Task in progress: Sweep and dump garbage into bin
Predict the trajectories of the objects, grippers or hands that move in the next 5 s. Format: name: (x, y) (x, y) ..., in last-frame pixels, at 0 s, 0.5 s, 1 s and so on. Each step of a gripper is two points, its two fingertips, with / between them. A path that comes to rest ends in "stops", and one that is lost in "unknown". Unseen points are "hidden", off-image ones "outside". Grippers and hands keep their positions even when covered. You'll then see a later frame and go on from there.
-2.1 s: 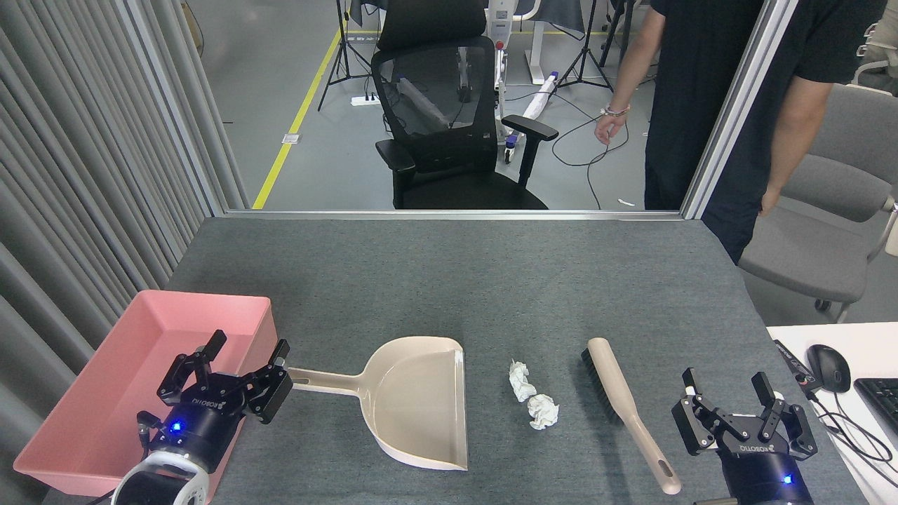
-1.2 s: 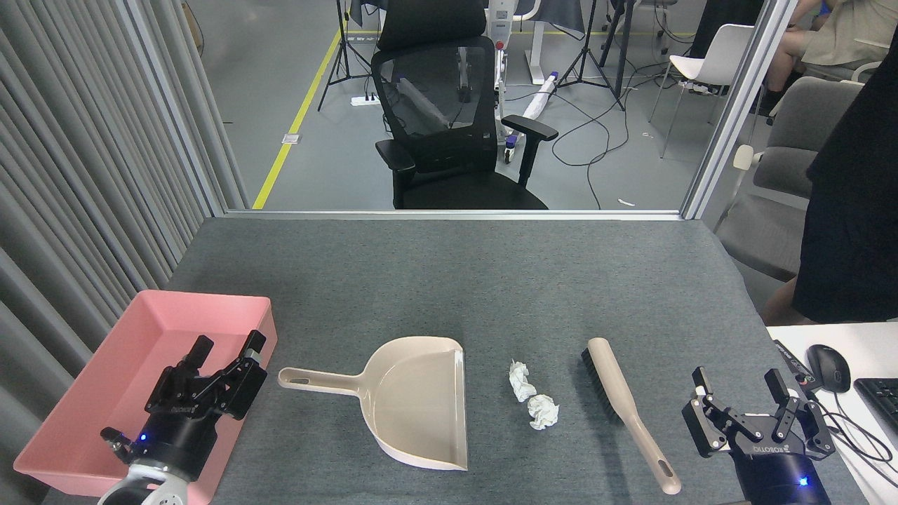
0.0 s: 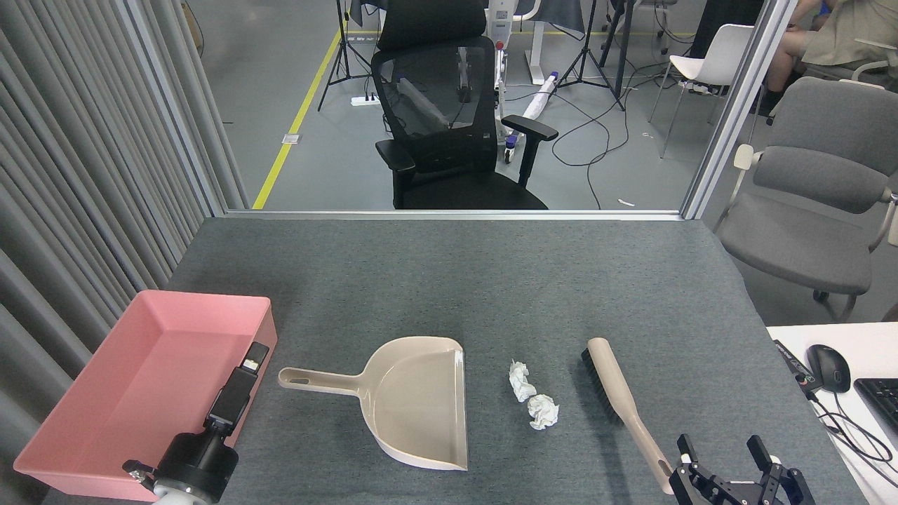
robot's left gripper: (260, 376)/(271, 351) (277, 403)/(287, 377) (293, 416)/(307, 390) stops
robot's right gripper: (752, 437)/(686, 436) (714, 442)/(649, 444) (706, 450)/(642, 451) (702, 462)/(640, 462) (690, 460)/(630, 461) (684, 455)/(630, 456) (682, 449)/(628, 450) (679, 454)/(626, 455) (677, 447)/(625, 448) (667, 442)/(627, 443) (654, 442)/(624, 444)

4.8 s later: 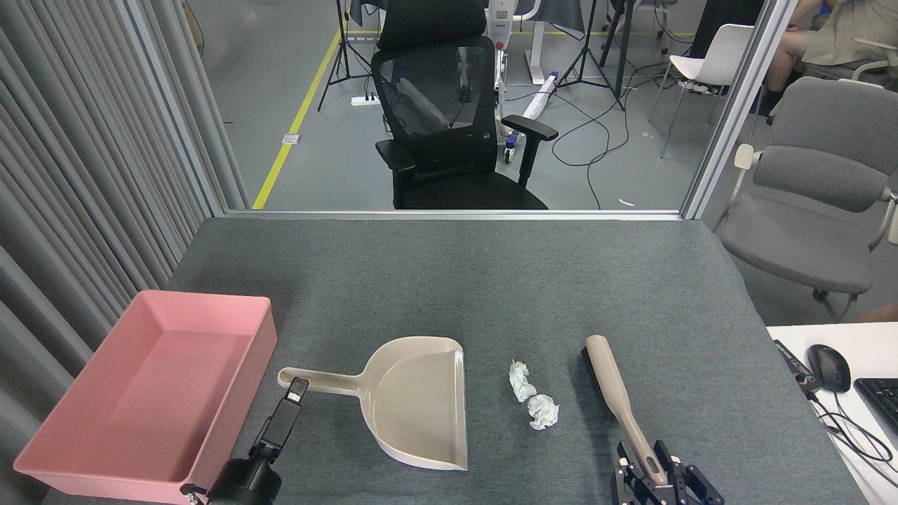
robot's left gripper: (295, 411)/(308, 385) (294, 411)/(308, 385) (294, 410)/(308, 385) (302, 411)/(316, 384) (315, 403)/(328, 375) (329, 401)/(338, 370) (322, 388)/(327, 358) (332, 383)/(336, 366) (336, 381)/(339, 369) (341, 378)/(342, 372) (344, 380)/(345, 373)
robot's right gripper: (660, 442)/(621, 444) (651, 442)/(628, 443) (641, 441)/(638, 441) (645, 444)/(641, 444) (647, 445)/(643, 446) (650, 442)/(645, 442) (652, 440)/(645, 441) (653, 440)/(645, 440) (653, 440)/(644, 440) (648, 436)/(648, 436) (654, 462)/(654, 462)

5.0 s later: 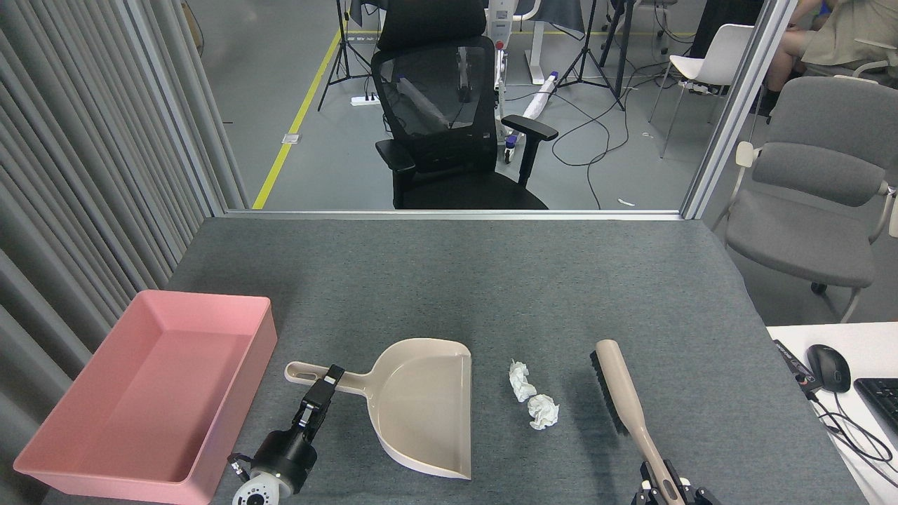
beige hand brush: (631, 418) (606, 425) (552, 416) (541, 401) (570, 413) (559, 423) (507, 418) (508, 405) (510, 405) (523, 417) (563, 418)
crumpled white paper: (521, 380) (521, 380) (508, 380) (499, 380) (498, 380) (498, 380) (465, 378) (434, 385) (415, 391) stops
crumpled white paper: (543, 411) (543, 411) (521, 411) (495, 410) (484, 408) (484, 408) (466, 413) (445, 417) (433, 419) stops
robot's right gripper: (654, 463)/(654, 463) (633, 472)/(633, 472) (581, 459)/(581, 459) (510, 438)/(510, 438) (595, 461)/(595, 461) (580, 467)/(580, 467) (521, 459)/(521, 459) (477, 442)/(477, 442) (542, 448)/(542, 448) (526, 460)/(526, 460) (596, 455)/(596, 455)

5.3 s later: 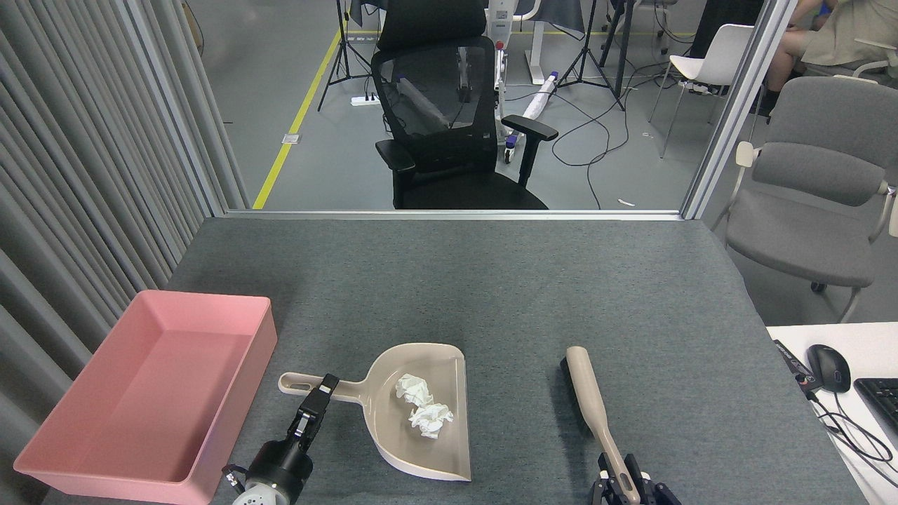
beige dustpan: (404, 407) (402, 394) (396, 375) (376, 340) (316, 306) (221, 303) (147, 317) (100, 334) (78, 348) (85, 347) (66, 319)
crumpled white paper: (413, 390) (409, 380) (404, 361) (384, 326) (327, 292) (235, 291) (162, 305) (115, 323) (95, 336) (127, 342) (184, 368)
crumpled white paper: (429, 418) (428, 406) (423, 387) (404, 350) (346, 317) (253, 315) (181, 328) (136, 346) (118, 363) (136, 378) (200, 394)
robot's left gripper: (340, 390)/(342, 382) (336, 385)/(337, 377) (331, 374)/(332, 365) (313, 343)/(312, 333) (236, 304)/(234, 294) (133, 307)/(130, 296) (39, 326)/(35, 314) outside outside outside outside
robot's right gripper: (650, 463)/(590, 462) (666, 457)/(605, 454) (673, 444)/(612, 443) (673, 442)/(612, 441) (669, 431)/(608, 430) (663, 409)/(603, 409) (653, 394)/(593, 394) (645, 383)/(586, 383) (639, 377)/(580, 378) stops

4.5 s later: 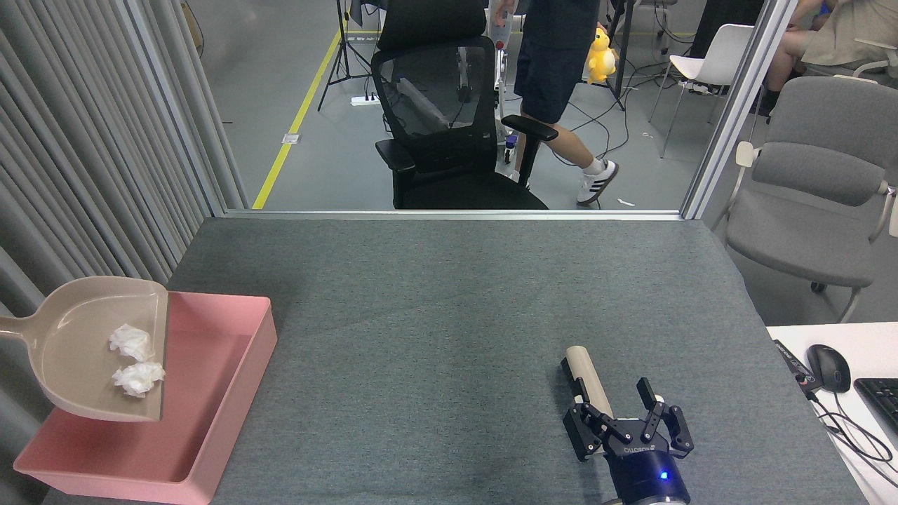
beige dustpan: (86, 346) (65, 317) (108, 244) (230, 274) (337, 345) (391, 389) (407, 397) stops
crumpled white paper: (130, 342) (187, 370) (196, 375) stops
crumpled white paper: (137, 379) (204, 394) (215, 399) stops
robot's left gripper: outside outside outside (150, 267)/(147, 257) (276, 326)/(278, 318) (329, 366)/(331, 358) (341, 374)/(343, 366) (341, 372)/(344, 362) (335, 385)/(343, 358) (325, 399)/(338, 372) (305, 422)/(325, 400)
robot's right gripper: (638, 378)/(580, 379) (638, 379)/(579, 380) (641, 380)/(582, 381) (648, 382)/(588, 382) (658, 385)/(598, 384) (665, 390)/(605, 388) (666, 390)/(605, 388) (669, 391)/(608, 389) stops

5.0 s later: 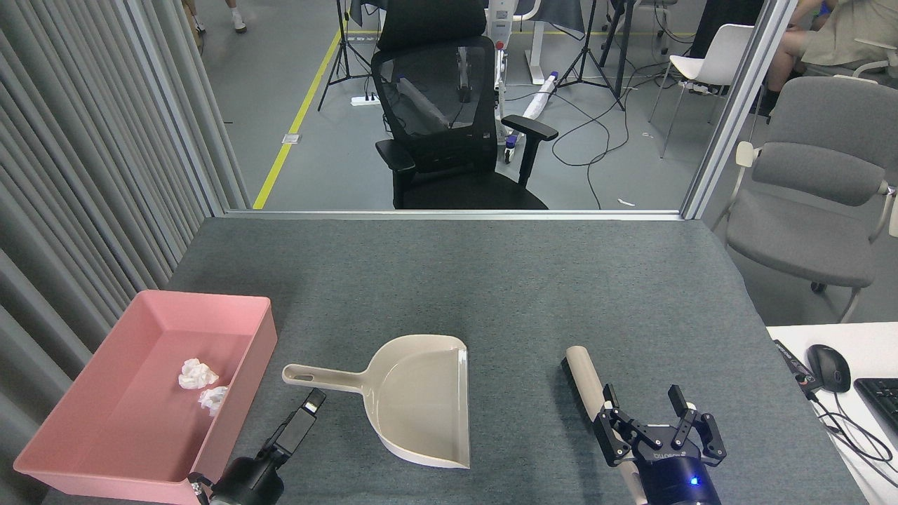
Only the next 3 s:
robot's left gripper: (305, 422)/(325, 400) (281, 399)/(317, 390) (245, 359)/(297, 362) (267, 342)/(322, 355) (260, 354)/(318, 361) (251, 364)/(307, 366) (229, 365)/(286, 364)
robot's right gripper: (671, 384)/(610, 384) (655, 358)/(594, 359) (642, 348)/(580, 350) (643, 350)/(580, 352) (646, 347)/(583, 347) (647, 362)/(584, 361) (646, 367)/(584, 366)

